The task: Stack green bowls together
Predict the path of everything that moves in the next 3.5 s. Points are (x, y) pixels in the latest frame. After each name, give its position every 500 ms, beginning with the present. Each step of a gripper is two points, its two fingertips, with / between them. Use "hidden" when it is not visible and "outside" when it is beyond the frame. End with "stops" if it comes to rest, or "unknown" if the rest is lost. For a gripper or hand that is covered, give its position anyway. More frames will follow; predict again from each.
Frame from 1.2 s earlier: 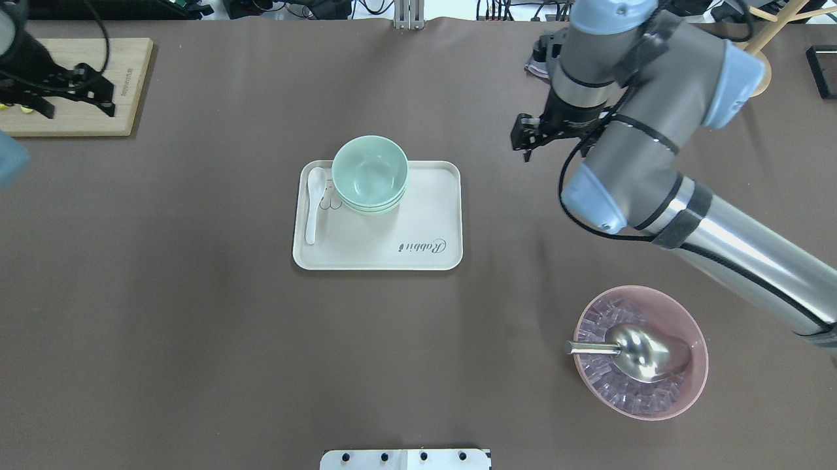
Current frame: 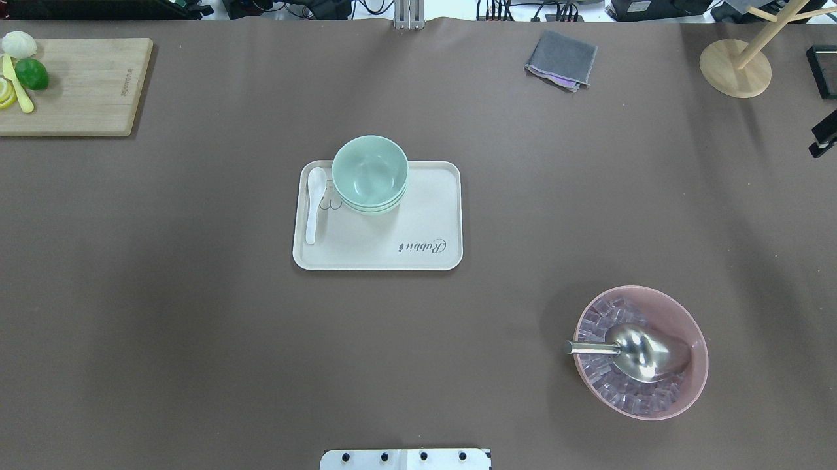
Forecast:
robot's right gripper: (794, 152)/outside outside outside outside outside stops

